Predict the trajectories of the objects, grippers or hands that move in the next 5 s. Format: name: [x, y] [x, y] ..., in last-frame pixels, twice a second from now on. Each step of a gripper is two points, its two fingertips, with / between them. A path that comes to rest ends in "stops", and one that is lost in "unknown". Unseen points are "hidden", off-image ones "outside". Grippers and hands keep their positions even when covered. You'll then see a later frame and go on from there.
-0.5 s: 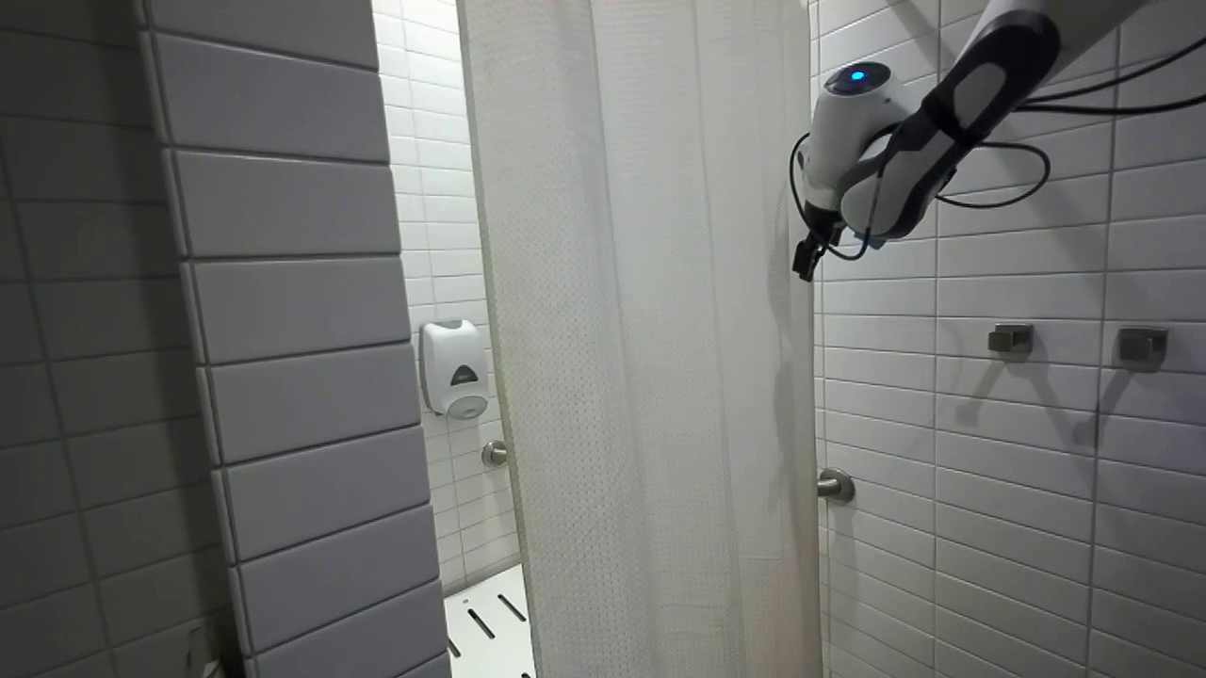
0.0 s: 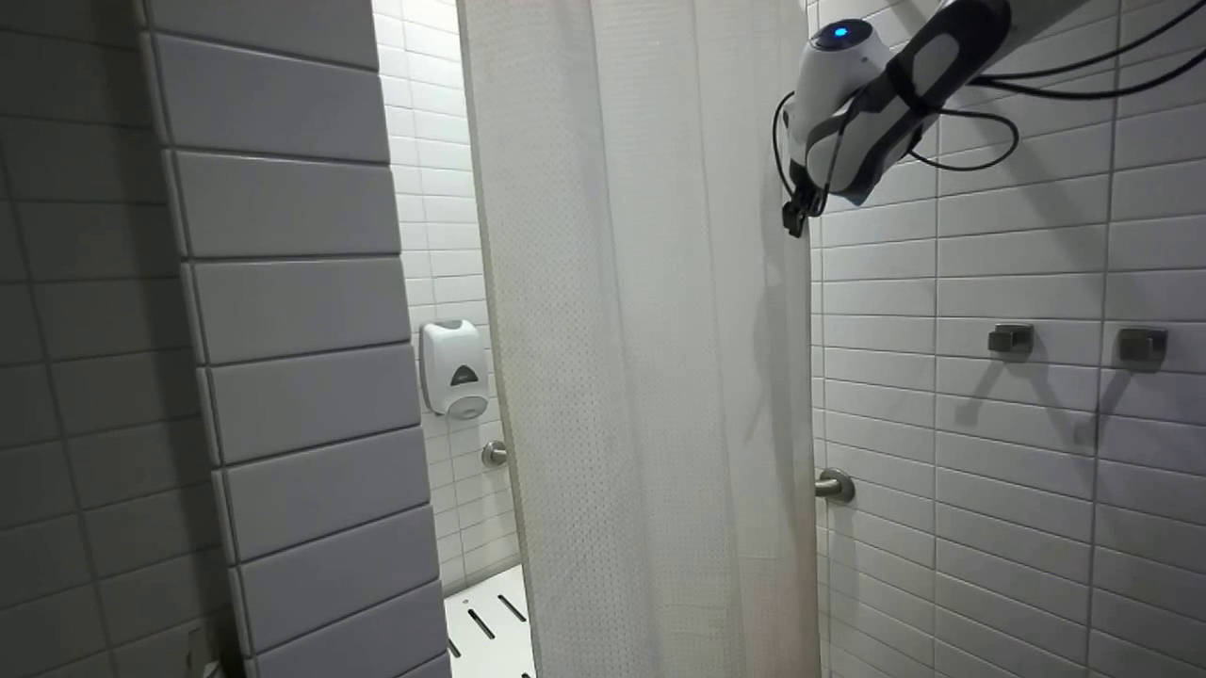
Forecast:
white shower curtain: [652, 326] [649, 326] [647, 326] [645, 326] [650, 326] [654, 327] [659, 328] [670, 328] [676, 330] stops
gripper: [811, 213]/[796, 234] [796, 199]/[794, 201] [788, 209]/[788, 209] [796, 210]/[796, 211] [802, 212]/[802, 212] [804, 214]/[804, 214] [822, 213]/[822, 214] [840, 216]/[840, 216] [855, 218]/[855, 218] [861, 219]/[861, 219] [868, 219]/[868, 219]

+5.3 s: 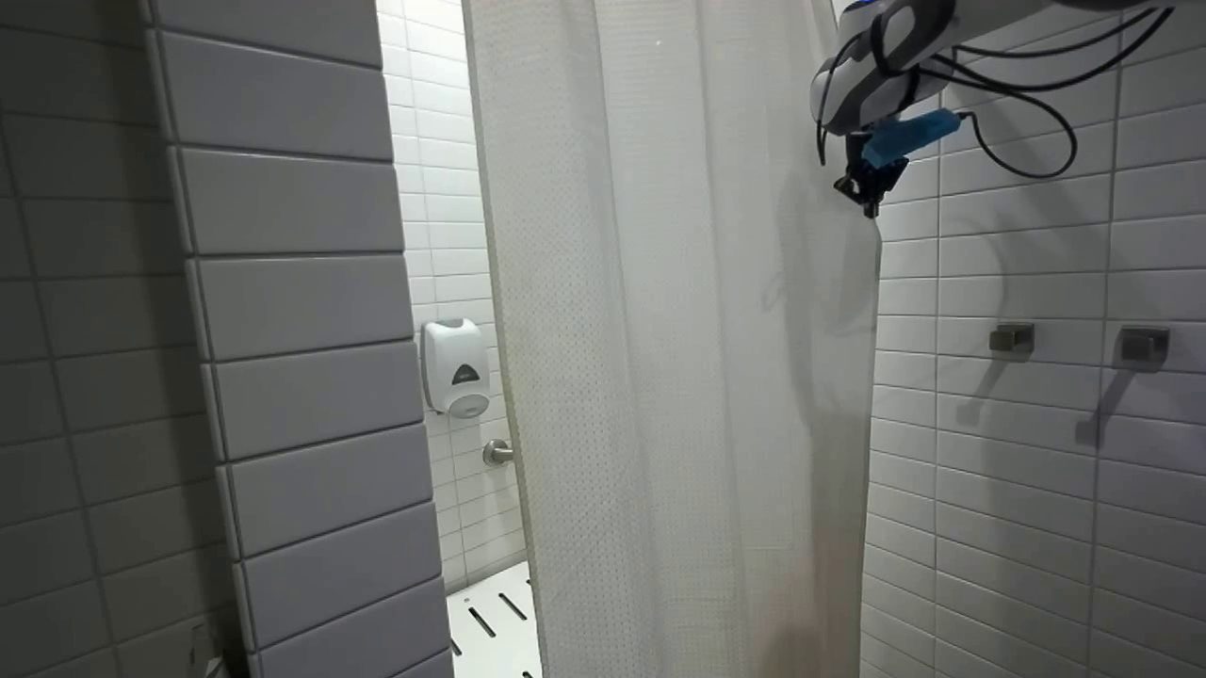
white shower curtain: [682, 330] [685, 330] [689, 331] [692, 331] [694, 331] [695, 331] [692, 330] [662, 326] stops
gripper: [872, 218]/[871, 218] [876, 218]/[876, 218] [884, 216]/[884, 216] [888, 216]/[888, 216] [891, 215]/[891, 215] [890, 215]/[890, 215] [891, 229]/[888, 228] [964, 364]/[933, 360] [988, 415]/[936, 416] stops

